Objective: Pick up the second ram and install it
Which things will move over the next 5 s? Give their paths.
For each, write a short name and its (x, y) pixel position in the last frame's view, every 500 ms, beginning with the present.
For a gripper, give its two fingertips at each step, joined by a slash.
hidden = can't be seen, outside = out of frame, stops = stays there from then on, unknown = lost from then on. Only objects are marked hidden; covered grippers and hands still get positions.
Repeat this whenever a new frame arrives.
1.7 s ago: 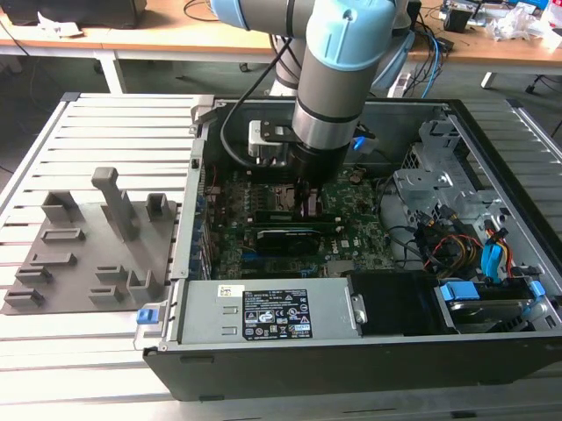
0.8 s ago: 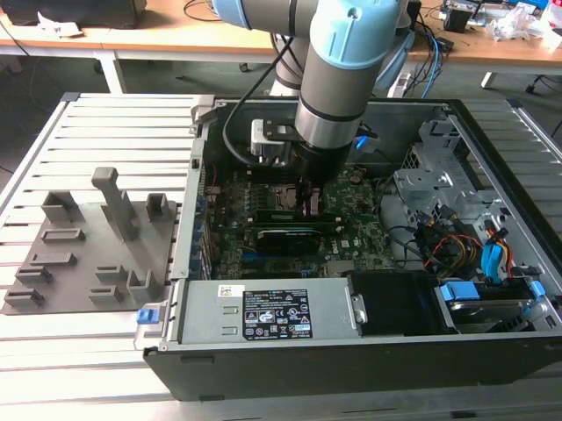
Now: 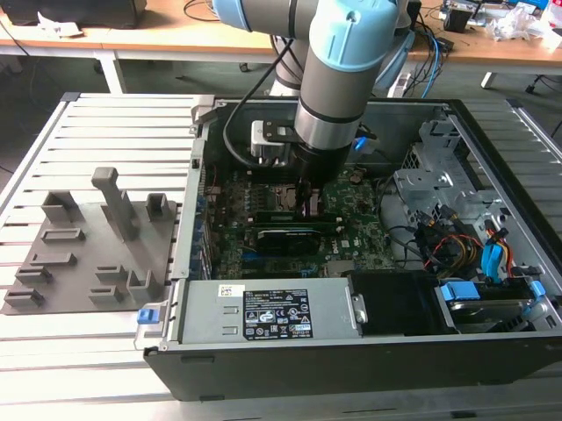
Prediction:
robot gripper: (299, 218)/(299, 213) (299, 218)/(299, 214) (300, 217)/(300, 212) (301, 213)/(301, 207) (302, 202)/(302, 196) (303, 196)/(303, 190) (304, 195)/(304, 190) (305, 195)/(305, 191) (310, 195)/(310, 192) (315, 198)/(315, 194) (320, 202)/(320, 198)

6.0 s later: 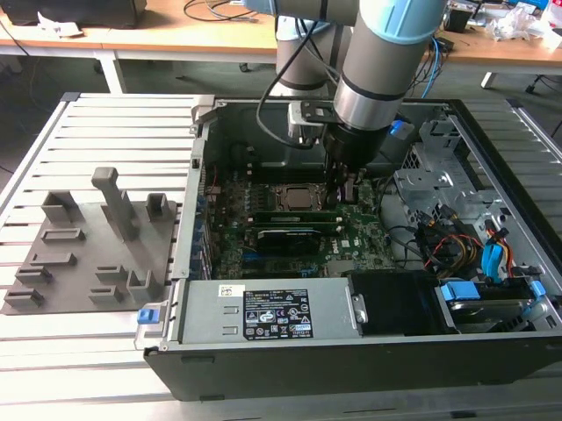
robot gripper: (329, 210)/(329, 206) (329, 211)/(329, 207) (329, 212)/(329, 209) (327, 208)/(327, 204) (317, 207)/(317, 203) (302, 208)/(302, 204) (291, 209)/(291, 205) (280, 209)/(280, 206) (274, 210)/(274, 207) stops

